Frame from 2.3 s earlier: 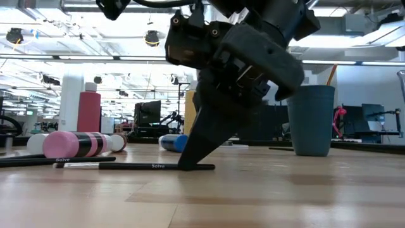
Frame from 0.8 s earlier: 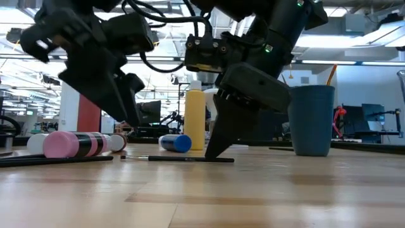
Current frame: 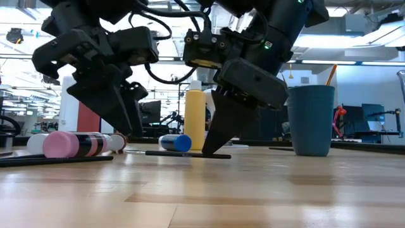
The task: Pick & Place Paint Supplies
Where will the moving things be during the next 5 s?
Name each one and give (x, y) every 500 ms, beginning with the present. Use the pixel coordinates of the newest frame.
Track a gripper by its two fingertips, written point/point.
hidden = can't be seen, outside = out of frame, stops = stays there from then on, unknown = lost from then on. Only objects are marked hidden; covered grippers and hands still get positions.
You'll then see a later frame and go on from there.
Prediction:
black paintbrush: (173, 154) (172, 152) (167, 148) (165, 139) (169, 121) (182, 97) (189, 86) (185, 80) (181, 74) (178, 68) hidden
robot's left gripper: (140, 138)/(130, 136) (136, 160)/(128, 160) (123, 163)/(123, 163) (113, 136)/(113, 136) (116, 129)/(116, 129) (136, 106)/(136, 106) (145, 100)/(145, 100) (147, 99)/(147, 99) (147, 99)/(147, 99) outside outside
robot's right gripper: (204, 152)/(204, 152) (203, 151)/(203, 151) (207, 143)/(207, 143) (212, 112)/(212, 112) (169, 81)/(175, 88) (150, 72)/(161, 84) (157, 79)/(163, 86) (179, 99)/(180, 102) (184, 105)/(184, 106) (164, 85)/(164, 85) outside

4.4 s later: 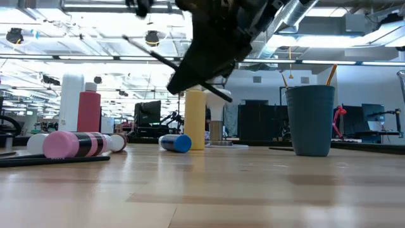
black paintbrush: (178, 68) hidden hidden hidden hidden (208, 3) (208, 3) (206, 3) (196, 3) hidden (288, 33)
robot's left gripper: outside outside outside outside outside outside outside outside outside (260, 4)/(260, 4) outside
robot's right gripper: (169, 90)/(169, 91) outside outside outside outside outside outside outside/(191, 2) outside outside outside

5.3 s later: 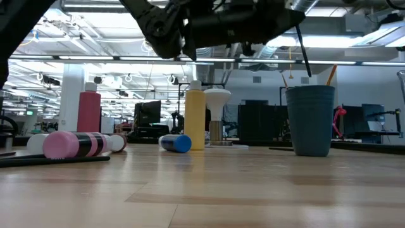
black paintbrush: (301, 39) (297, 63) (297, 76) (301, 113) (303, 119) stops
robot's left gripper: (303, 16)/(303, 15) (301, 40)/(301, 39) (302, 44)/(302, 44) (298, 47)/(306, 41) (296, 6)/outside outside outside outside outside outside (161, 10)/outside

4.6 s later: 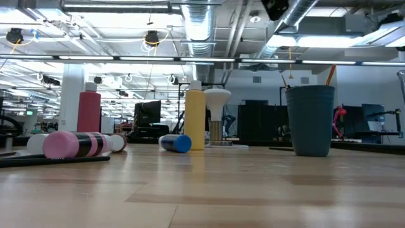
yellow paint bottle: (195, 117) (195, 117) (195, 117) (195, 117) (195, 117) (195, 117) (195, 117) (195, 117) (195, 117) (201, 115) (206, 115)
robot's left gripper: outside (160, 24)/(162, 9) (165, 17)/outside (151, 74)/(155, 68) (146, 107)/(153, 101) (142, 107)/(144, 99) (161, 94)/(164, 94) (176, 133)/(178, 131) (171, 139)/(172, 134) (159, 147)/(156, 144) (155, 148)/(152, 149)

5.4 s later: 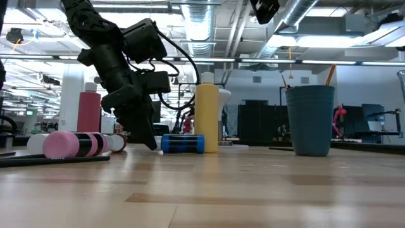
blue paint bottle: (178, 144) (171, 120) (157, 82) (156, 106) (172, 104) (177, 111) (180, 101) (191, 85) (193, 79) hidden hidden
robot's left gripper: (155, 148)/(154, 149) (148, 126)/(146, 124) (130, 96)/(125, 91) (127, 117)/(121, 114) (141, 117)/(135, 112) (144, 110)/(139, 105) (145, 105)/(139, 99) (162, 88)/(156, 82) (162, 86)/(156, 79) outside outside
robot's right gripper: outside outside outside/(200, 4) (182, 35)/(182, 53) (174, 56)/(176, 78) (182, 74)/(184, 96) (178, 76)/(183, 96) (180, 75)/(184, 96) (183, 82)/(184, 91) outside outside

